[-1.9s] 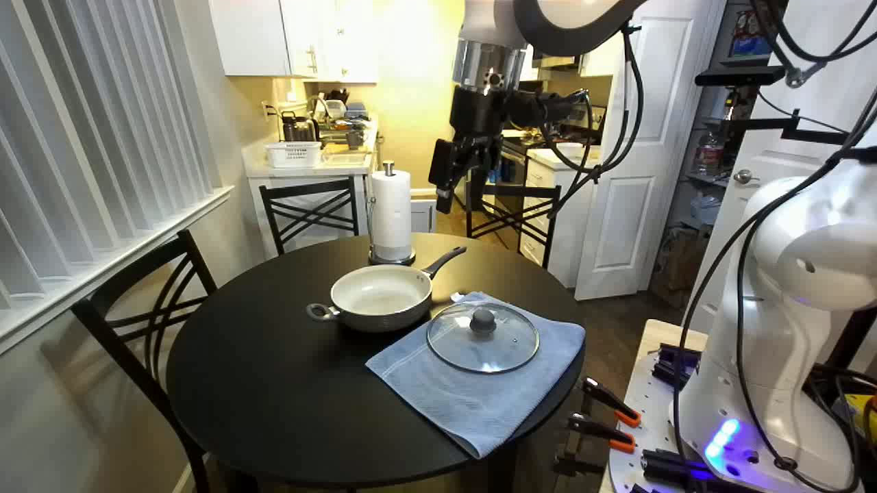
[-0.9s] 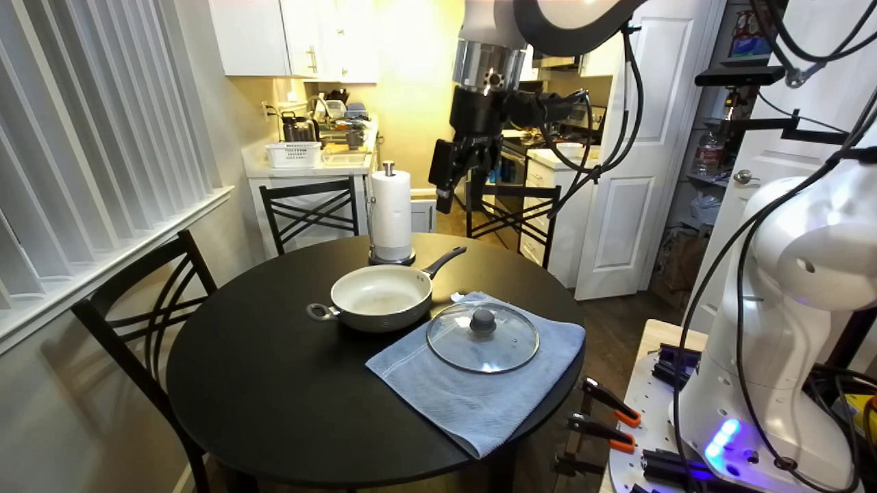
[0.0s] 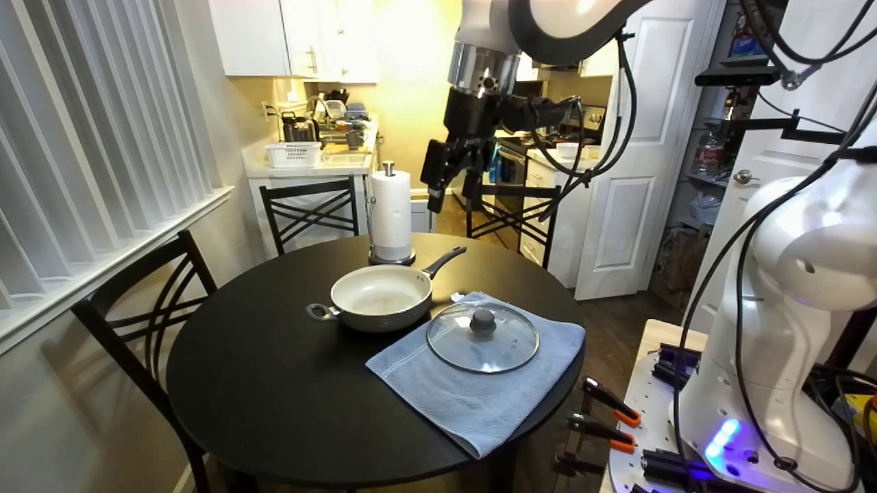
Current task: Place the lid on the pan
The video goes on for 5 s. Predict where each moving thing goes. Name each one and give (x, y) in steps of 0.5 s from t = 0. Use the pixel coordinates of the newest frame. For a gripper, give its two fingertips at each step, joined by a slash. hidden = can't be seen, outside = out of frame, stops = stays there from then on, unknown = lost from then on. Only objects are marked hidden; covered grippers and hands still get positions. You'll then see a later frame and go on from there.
gripper: (466, 198)/(435, 210) (453, 235)/(423, 246) (474, 261)/(446, 271) (469, 270)/(443, 281) (473, 273)/(447, 284) (497, 287)/(471, 298) (502, 309)/(477, 322) (496, 310)/(470, 323) (493, 312)/(466, 324) stops

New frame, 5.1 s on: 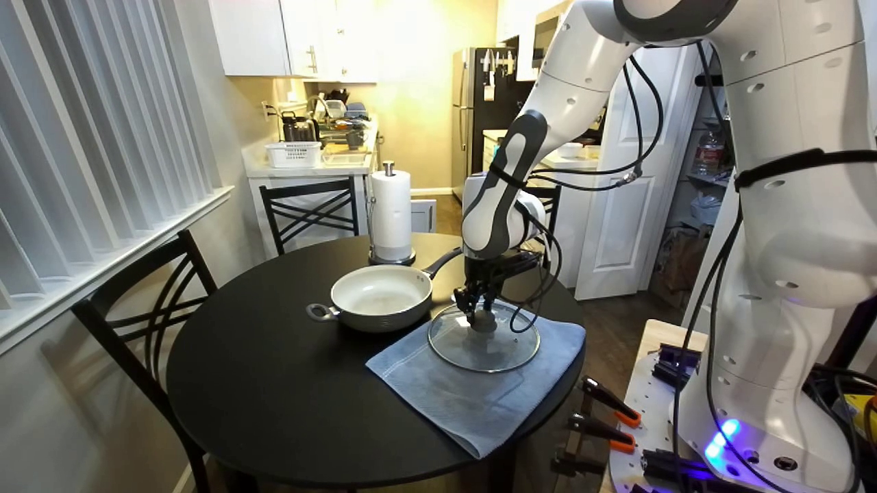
glass lid with gray knob: (484, 334) (484, 334) (484, 334) (484, 334) (484, 334) (484, 334) (481, 323) (472, 297) (450, 275) (418, 258) (394, 255)
gripper: (486, 316)/(471, 323) (486, 316)/(471, 323) (493, 310)/(469, 321) (500, 312)/(474, 324) (500, 316)/(475, 328) (492, 320)/(476, 327) (491, 315)/(475, 322) (487, 278)/(470, 284) (453, 251)/(436, 259) (419, 238)/(402, 247) (401, 232)/(383, 239)

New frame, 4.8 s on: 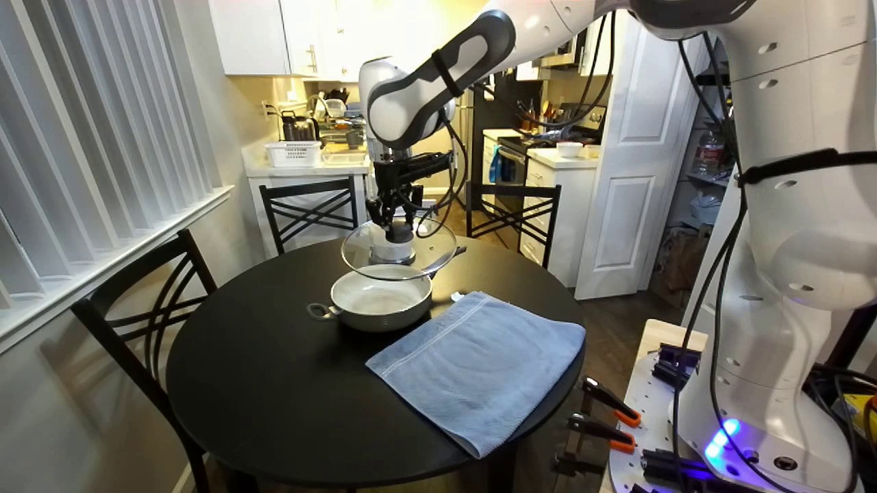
glass lid with gray knob: (399, 248) (387, 266) (390, 280) (383, 282) (381, 284) stops
gripper: (410, 230)/(392, 238) (397, 249)/(379, 256) (400, 265)/(383, 271) (393, 268)/(376, 274) (392, 268)/(374, 274) (391, 269)/(373, 275) (391, 271)/(373, 277) (389, 273)/(371, 279) (395, 274)/(377, 281) stops

